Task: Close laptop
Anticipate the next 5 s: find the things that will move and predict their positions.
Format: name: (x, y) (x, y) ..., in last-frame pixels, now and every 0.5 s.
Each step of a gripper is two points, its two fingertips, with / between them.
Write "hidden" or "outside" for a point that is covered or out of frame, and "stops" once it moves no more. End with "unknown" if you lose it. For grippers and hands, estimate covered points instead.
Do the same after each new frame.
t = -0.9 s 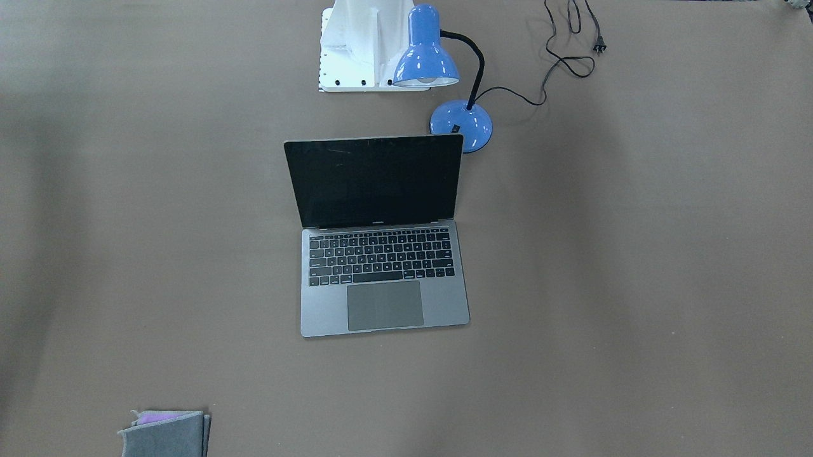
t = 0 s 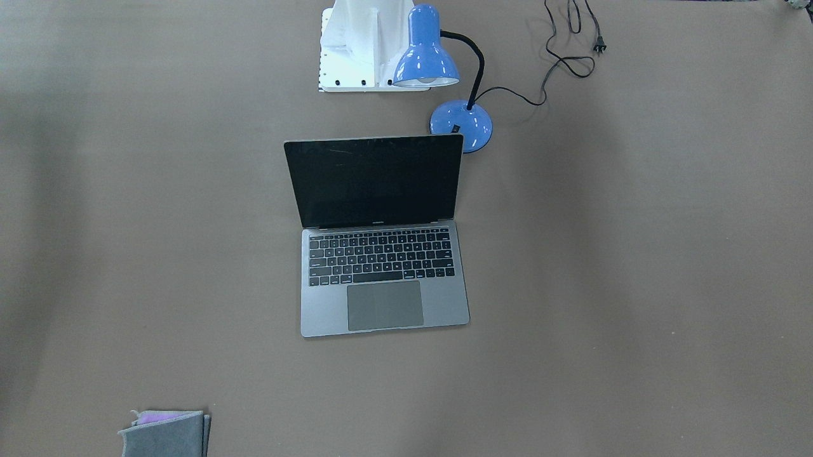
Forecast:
robot's left gripper: outside outside outside outside (762, 121)/(732, 119) (608, 108)/(608, 108) (513, 105)/(513, 105) (480, 123)/(480, 123) (465, 133)/(465, 133) (456, 131)/(456, 131) (450, 139)/(450, 139)
robot's right gripper: outside outside outside outside (23, 129)/outside (143, 108)/(143, 108) (257, 92)/(257, 92) (287, 112)/(287, 112) (295, 125)/(295, 125) (294, 131)/(294, 131) (297, 144)/(297, 144)

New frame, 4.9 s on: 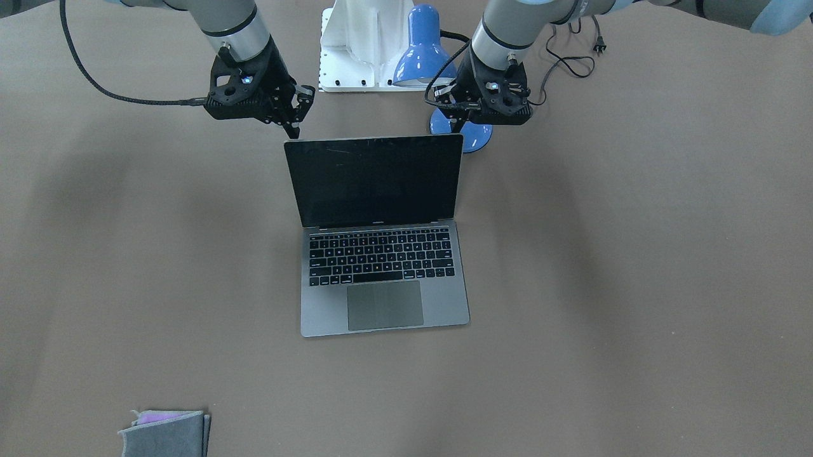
grey laptop: (379, 232) (380, 248) (382, 263) (382, 273) stops
robot's left gripper: (451, 134)/(451, 134) (453, 152)/(453, 152) (459, 185)/(459, 185) (460, 227)/(460, 227) (462, 259)/(462, 259) (461, 286)/(461, 286) (461, 303)/(461, 303) (461, 309)/(461, 309) (475, 304)/(475, 304) (599, 249)/(599, 249) (749, 194)/(749, 194)
robot's right gripper: (297, 139)/(297, 139) (299, 156)/(299, 156) (299, 185)/(299, 185) (306, 238)/(306, 238) (313, 281)/(313, 281) (318, 302)/(318, 302) (318, 311)/(318, 311) (319, 310)/(319, 310) (296, 314)/(296, 314) (155, 290)/(155, 290) (11, 226)/(11, 226)

